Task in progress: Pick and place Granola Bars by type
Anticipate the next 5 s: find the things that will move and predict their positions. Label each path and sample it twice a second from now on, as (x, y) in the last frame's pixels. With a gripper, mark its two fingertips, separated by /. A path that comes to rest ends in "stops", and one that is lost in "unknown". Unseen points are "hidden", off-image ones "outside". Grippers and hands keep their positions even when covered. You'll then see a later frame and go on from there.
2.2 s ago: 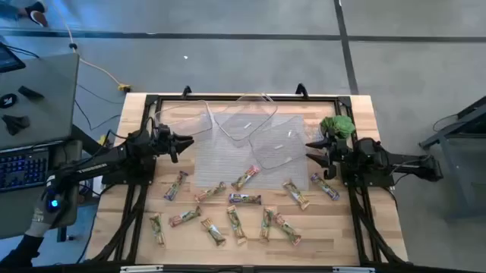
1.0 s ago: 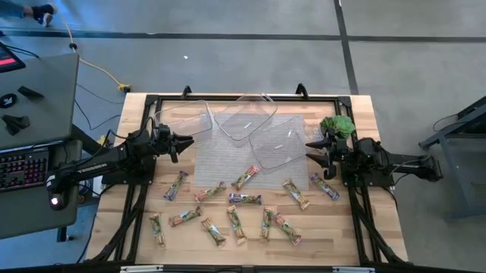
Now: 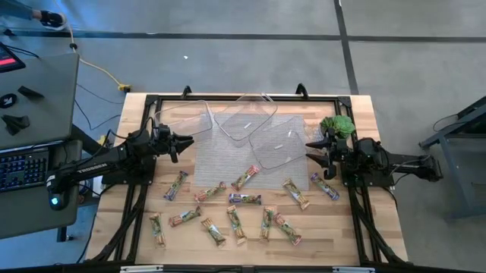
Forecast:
robot's left gripper: (193, 139)/(194, 142) (193, 139)/(194, 142) (191, 134)/(193, 136) (190, 130)/(191, 133) (184, 124)/(184, 129) (181, 129)/(180, 135) (186, 115)/(185, 121) (196, 108)/(196, 114) (199, 101)/(200, 108) (201, 114)/(201, 122) (205, 122)/(204, 135)
robot's right gripper: (305, 154)/(306, 146) (305, 154)/(306, 146) (305, 154)/(306, 146) (305, 154)/(306, 146) (305, 154)/(306, 146) (307, 153)/(307, 144) (314, 137)/(316, 129) (308, 133)/(309, 123) (282, 123)/(285, 114) (276, 125)/(278, 115) (275, 129)/(276, 119)

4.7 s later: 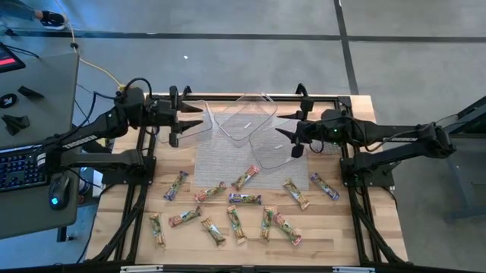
red granola bar: (210, 192) (210, 192) (210, 192) hidden hidden (210, 192) (210, 191) (209, 190) hidden hidden (185, 115)
robot's left gripper: (204, 111)/(204, 121) (204, 133)/(202, 146) (208, 176)/(206, 187) (209, 188)/(210, 197) (210, 185)/(213, 194) (209, 182)/(211, 191) (212, 183)/(214, 191) (211, 188)/(212, 193) (200, 153)/(201, 158) (189, 106)/(192, 111) (183, 113)/(187, 116)

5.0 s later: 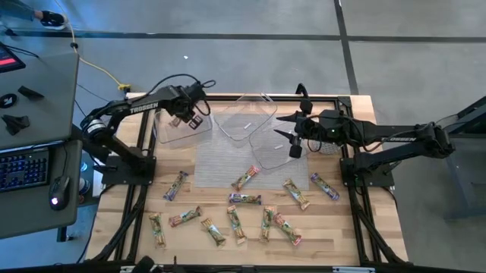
red granola bar: (185, 115) (193, 126) (195, 126) (197, 130) stops
robot's left gripper: (183, 113)/(187, 116) (193, 120)/(196, 123) (195, 121)/(198, 124) (198, 125)/(200, 129) (199, 124)/(201, 129) (199, 124)/(202, 130) (193, 121)/(197, 128) (188, 127)/(195, 133) (181, 157)/(189, 165) (192, 194)/(196, 203) (184, 206)/(185, 217)
robot's right gripper: (274, 129)/(276, 120) (274, 129)/(276, 120) (274, 129)/(276, 120) (273, 128)/(275, 118) (273, 128)/(275, 118) (273, 127)/(276, 118) (273, 129)/(276, 119) (275, 131)/(277, 122) (273, 140)/(274, 130) (257, 161)/(256, 151) (252, 165)/(251, 156)

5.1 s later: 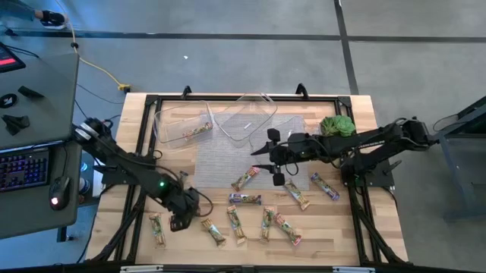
red granola bar: hidden (185, 217) (185, 217) (185, 217) (186, 216) (190, 211) (197, 182) (196, 135) (190, 120) (192, 124) (195, 125)
robot's left gripper: (184, 206)/(185, 217) (185, 211)/(186, 222) (191, 208)/(193, 219) (194, 204)/(196, 215) (193, 206)/(195, 216) (194, 203)/(196, 209) (199, 176)/(202, 182) (198, 119)/(201, 124) (195, 111)/(198, 116) (195, 117)/(197, 122) (191, 116)/(195, 123)

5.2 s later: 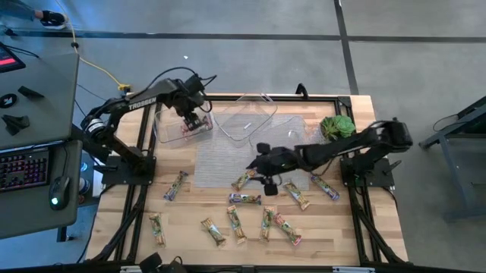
red granola bar: (245, 177) hidden (245, 177) (246, 177) hidden hidden (198, 119) (201, 120) (200, 121) (196, 123) (192, 124)
robot's left gripper: (188, 113)/(192, 120) (199, 102)/(204, 107) (200, 103)/(204, 109) (200, 103)/(205, 109) (199, 102)/(203, 108) (178, 95)/(182, 103) (175, 93)/(178, 102) (175, 92)/(178, 100) (175, 92)/(178, 100) (172, 93)/(176, 101) (171, 96)/(175, 104)
robot's right gripper: (247, 178)/(246, 169) (243, 185)/(240, 177) (245, 182)/(242, 174) (249, 180)/(247, 173) (243, 180)/(243, 176) (204, 144)/(205, 139) (196, 116)/(198, 112) (200, 119)/(202, 116) (200, 122)/(203, 116) (198, 128)/(200, 119) (254, 150)/(257, 140)

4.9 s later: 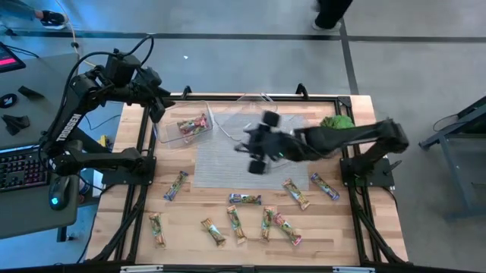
blue granola bar: (325, 187) (325, 187) hidden hidden hidden (323, 188) (322, 188) (322, 189) (319, 190) (302, 172) (284, 144)
robot's right gripper: (242, 142)/(245, 132) (288, 173)/(293, 162) (324, 191)/(329, 182) (328, 190)/(333, 181) (325, 191)/(329, 183) (322, 195)/(326, 186) (316, 192)/(321, 184) (316, 191)/(322, 184) (317, 190)/(320, 186) (292, 177)/(294, 174) (282, 129)/(285, 126)

